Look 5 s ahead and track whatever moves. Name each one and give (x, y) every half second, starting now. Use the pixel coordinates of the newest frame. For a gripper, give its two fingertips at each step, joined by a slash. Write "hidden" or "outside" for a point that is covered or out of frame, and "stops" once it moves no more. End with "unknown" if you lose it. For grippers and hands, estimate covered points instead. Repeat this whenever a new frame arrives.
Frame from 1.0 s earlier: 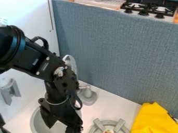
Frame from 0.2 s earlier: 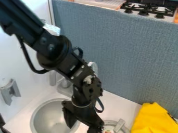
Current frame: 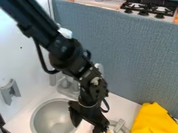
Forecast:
small white toy food with red and green top: (108, 132) hidden (108, 132) (108, 132) (98, 132) (84, 130) (66, 132) hidden hidden hidden hidden
black robot gripper: (76, 127)/(96, 132) (87, 129)/(106, 132) (92, 132)/(112, 132) outside outside (76, 132)/(88, 132) (60, 132)/(73, 132) outside outside outside (60, 121)/(80, 129)

